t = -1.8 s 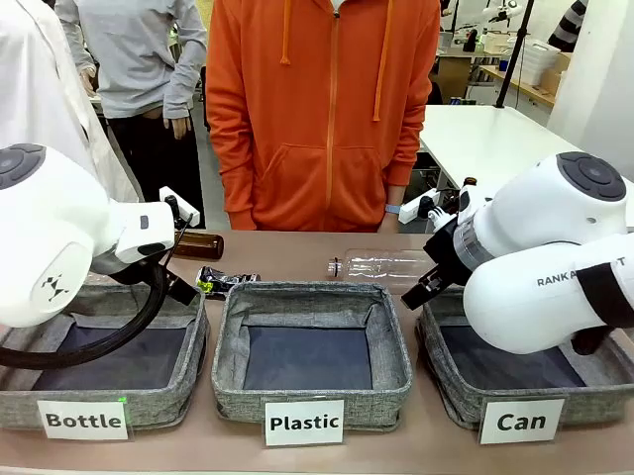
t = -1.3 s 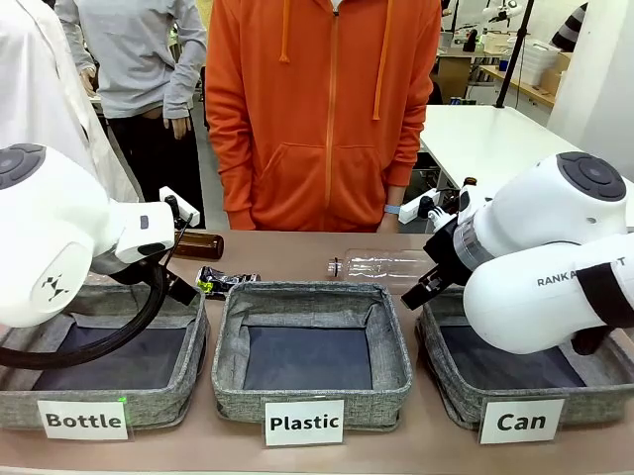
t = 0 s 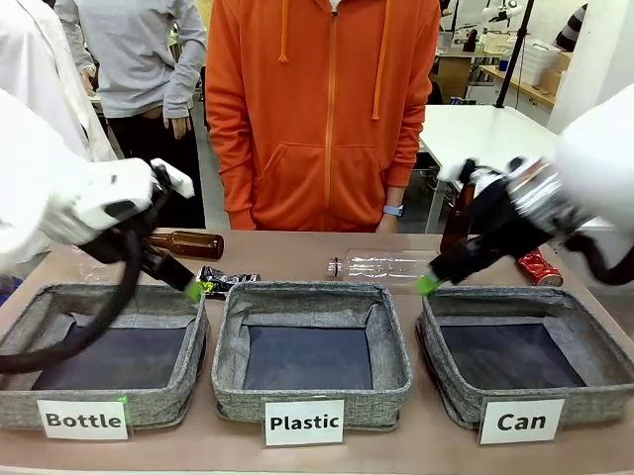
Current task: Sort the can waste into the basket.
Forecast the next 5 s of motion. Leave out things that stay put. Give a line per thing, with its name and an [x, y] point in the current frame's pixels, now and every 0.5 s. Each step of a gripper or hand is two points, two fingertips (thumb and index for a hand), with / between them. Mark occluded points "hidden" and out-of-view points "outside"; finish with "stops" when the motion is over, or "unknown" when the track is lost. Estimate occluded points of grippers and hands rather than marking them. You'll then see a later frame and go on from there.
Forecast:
small plastic bottle with blue cap: [88, 247] [88, 247] [88, 247] [88, 247] [88, 247] [94, 241] [108, 224] [157, 212] [220, 231] [275, 270] [336, 369]
hand on the left: outside outside outside [261, 232]/[252, 243] [180, 215]/[151, 212] [121, 205]/[80, 198] [122, 212]/[92, 221] [153, 196]/[146, 227] [212, 201]/[206, 244] [275, 230]/[252, 276] [275, 222]/[255, 274]
robot's left gripper: [188, 290]/[158, 271] outside outside outside outside stops
robot's right gripper: [458, 281]/[429, 285] [602, 266]/[592, 233] outside outside outside outside outside/[591, 231] outside/[596, 238] [606, 236]/[562, 238] [564, 250]/[527, 255] [545, 258]/[511, 264]

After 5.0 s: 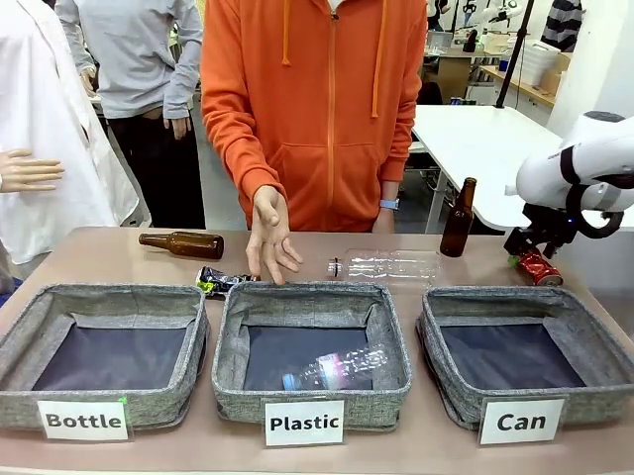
small plastic bottle with blue cap: [336, 369] [335, 369] [335, 377] [335, 381] stops
large clear plastic bottle: [386, 267] [386, 267] [386, 267] [386, 267] [386, 267] [386, 267] [386, 267] [386, 268] [382, 259] [358, 215] [339, 264]
crushed red can: [538, 266] [540, 267] [547, 266] [567, 250] [592, 234] [592, 253] [561, 285] [545, 320] [541, 352] [567, 366] [568, 366]
hand on the left: [275, 222]/[255, 274] [271, 206]/[268, 233] [250, 219]/[249, 229] outside outside outside outside outside outside outside outside
hand on the right: [371, 235]/[377, 247] [366, 235]/[372, 247] [353, 235]/[360, 247] [345, 233]/[352, 246] [343, 231]/[349, 244] [346, 229]/[352, 241] [350, 210]/[355, 222] [360, 231]/[365, 248] [366, 244]/[369, 270] [355, 186]/[347, 230] [358, 203]/[329, 241]
robot's right gripper: [545, 258]/[511, 264] [530, 268]/[523, 269] [530, 268]/[528, 268] [542, 262]/[526, 264] [581, 225]/[565, 229] [570, 254]/[572, 272] [524, 299]/[548, 317] [529, 277]/[579, 305] [528, 272]/[574, 300] [530, 266]/[574, 295] [591, 251]/[632, 245]

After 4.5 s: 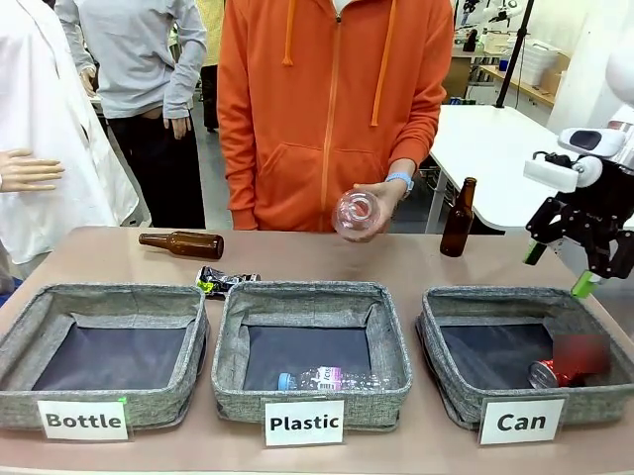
small plastic bottle with blue cap: [335, 382] [333, 382] [331, 383] [327, 384] [320, 386] stops
large clear plastic bottle: [358, 215] [339, 264] [320, 313] [311, 346] [317, 353] stops
hand on the left: outside outside outside outside outside outside outside outside outside [260, 199]/[247, 210] [230, 230]/[215, 236]
hand on the right: [355, 186]/[347, 230] [358, 203]/[329, 241] [361, 220]/[311, 252] [367, 228]/[308, 250] [377, 223]/[327, 228] [343, 230]/[352, 235] [353, 235]/[359, 244] [359, 236]/[365, 247] [365, 238]/[371, 250] [371, 239]/[376, 252] [372, 239]/[377, 252]
robot's left gripper: outside outside outside outside outside outside outside [99, 185]/[68, 179] [181, 237]/[154, 217] [183, 235]/[156, 216] [83, 214]/[57, 209]
robot's right gripper: [530, 266]/[574, 295] [591, 251]/[632, 245] [590, 220]/[606, 177] [578, 201]/[588, 151] [579, 206]/[589, 158] stops

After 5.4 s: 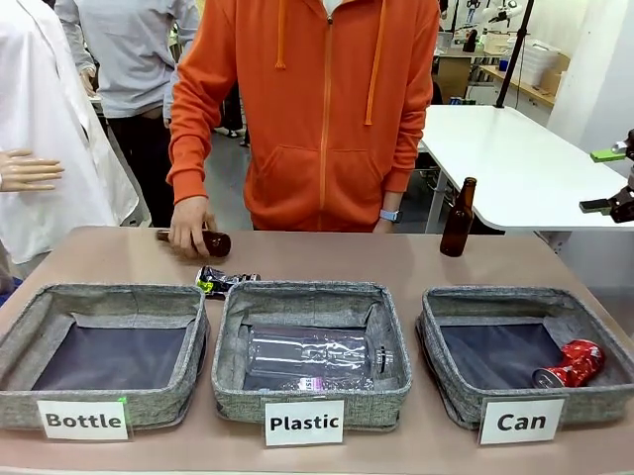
brown glass bottle: [197, 241] [182, 260] [166, 279] [145, 321] [140, 352] stops
hand on the left: [206, 254]/[189, 256] [187, 263]/[169, 276] [169, 272]/[148, 297] [152, 313]/[116, 337] [158, 344]/[100, 364] [183, 309]/[133, 328] [240, 235]/[226, 245] outside outside outside outside
hand on the right: [372, 239]/[377, 252] [374, 240]/[379, 253] [376, 240]/[380, 253] [376, 239]/[381, 252] [376, 237]/[382, 250] [372, 238]/[378, 251] [362, 239]/[368, 252] [347, 238]/[353, 251] [343, 238]/[349, 251] [348, 240]/[354, 253] [360, 236]/[367, 247]
robot's left gripper: outside outside [29, 226]/outside outside outside outside outside [72, 218]/[38, 213] [183, 234]/[167, 209] [193, 255]/[208, 224] [193, 252]/[209, 221]

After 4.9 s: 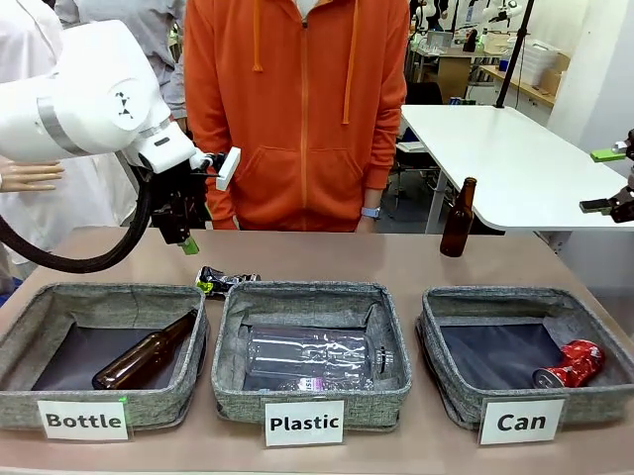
brown glass bottle: [459, 221] [459, 221] [459, 221] [461, 222] [411, 214] [335, 179] [332, 178] [311, 188] [213, 246] [119, 329] [108, 345]
crushed black can: [228, 283] [228, 283] [228, 283] [228, 284] [230, 283] [229, 272] [207, 237] [142, 194] [50, 211] hidden hidden
hand on the left: outside outside outside outside outside outside [304, 183]/[303, 208] [313, 172]/[298, 208] [237, 228]/[198, 248] [155, 312]/[102, 320] [193, 249]/[153, 258]
hand on the right: [356, 237]/[362, 249] [375, 232]/[386, 237] [449, 202]/[479, 205] [464, 222]/[480, 218] [411, 215]/[390, 217] [326, 173]/[316, 178] [322, 172]/[313, 180] [329, 181]/[326, 194] [358, 215]/[364, 222] [375, 230]/[382, 234] [371, 232]/[379, 239]
robot's left gripper: [193, 253]/[209, 222] [208, 262]/[222, 232] [223, 284]/[235, 257] [224, 296]/[234, 270] [223, 293]/[227, 282] [224, 292]/[228, 281] [217, 260]/[217, 260] [163, 210]/[163, 210] [54, 263]/[54, 263] outside outside

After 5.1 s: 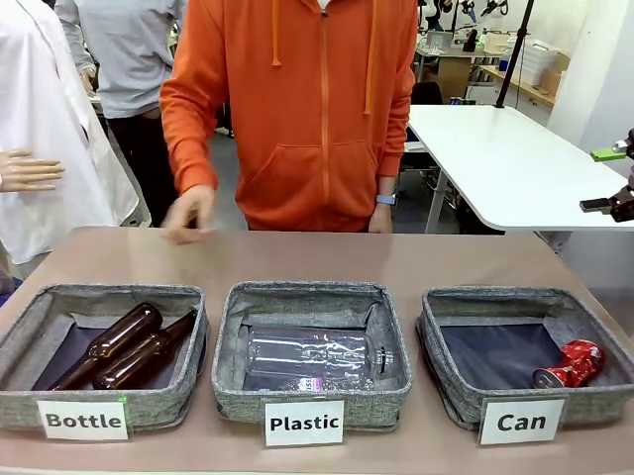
crushed black can: hidden hidden [137, 185] [331, 210] [463, 258] [517, 287] [537, 305] [517, 327] [494, 345] stops
hand on the right: [369, 232]/[377, 239] [342, 235]/[349, 246] [344, 235]/[350, 246] [348, 235]/[354, 246] outside outside outside outside outside [400, 232]/[406, 244] [391, 234]/[396, 247]
robot's left gripper: outside outside [182, 226]/[182, 226] [365, 254]/[365, 254] [509, 282]/[509, 282] [539, 325]/[539, 325] [535, 341]/[545, 305] [530, 339]/[541, 303] [519, 330]/[531, 290] [420, 270]/[428, 241] [282, 168]/[277, 178]
robot's right gripper: [581, 206]/[592, 157] [581, 205]/[592, 157] [581, 205]/[592, 157] [581, 205]/[592, 157] outside outside outside outside outside outside [554, 231]/[562, 186]

